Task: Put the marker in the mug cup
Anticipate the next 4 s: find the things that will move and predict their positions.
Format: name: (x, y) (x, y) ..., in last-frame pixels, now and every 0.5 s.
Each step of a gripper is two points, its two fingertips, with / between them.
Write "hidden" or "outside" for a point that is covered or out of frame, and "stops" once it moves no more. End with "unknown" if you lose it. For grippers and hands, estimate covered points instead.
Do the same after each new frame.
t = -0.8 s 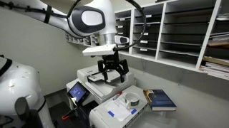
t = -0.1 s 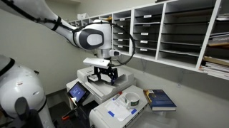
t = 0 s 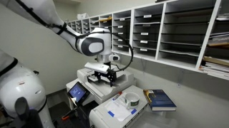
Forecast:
marker with red cap: (117, 96) (117, 96) (117, 96) (117, 96) (117, 96) (120, 96) (124, 95) (125, 95) (128, 97)
gripper: (112, 86)/(101, 82) (114, 94)/(104, 91) (118, 100)/(110, 98) (118, 98)/(114, 97) (118, 98)/(116, 98) (119, 94)/(117, 93) (122, 97)/(119, 96) (122, 97)/(120, 95) (124, 95)/(123, 93)

